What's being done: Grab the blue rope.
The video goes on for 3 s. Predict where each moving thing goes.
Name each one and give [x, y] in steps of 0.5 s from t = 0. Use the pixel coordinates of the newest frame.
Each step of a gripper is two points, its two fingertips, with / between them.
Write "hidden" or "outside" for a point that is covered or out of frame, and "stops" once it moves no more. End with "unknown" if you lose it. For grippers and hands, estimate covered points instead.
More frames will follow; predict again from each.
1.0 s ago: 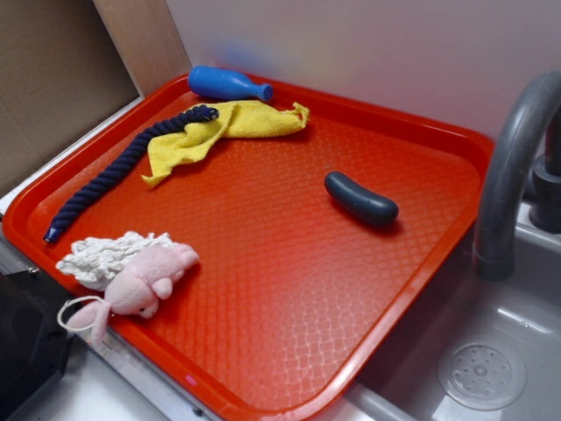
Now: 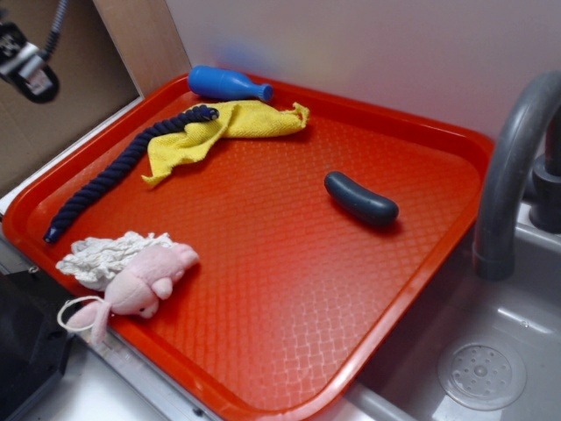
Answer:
dark blue rope: [125, 161] [125, 161] [125, 161] [126, 162] [123, 165] [113, 153] [101, 109]
robot's right gripper: [17, 72]/[44, 84] [48, 102]/[81, 118] [77, 140]/[112, 161] [106, 171]/[132, 189] [111, 172]/[130, 185] [98, 151]/[115, 160] [91, 78]/[111, 84]

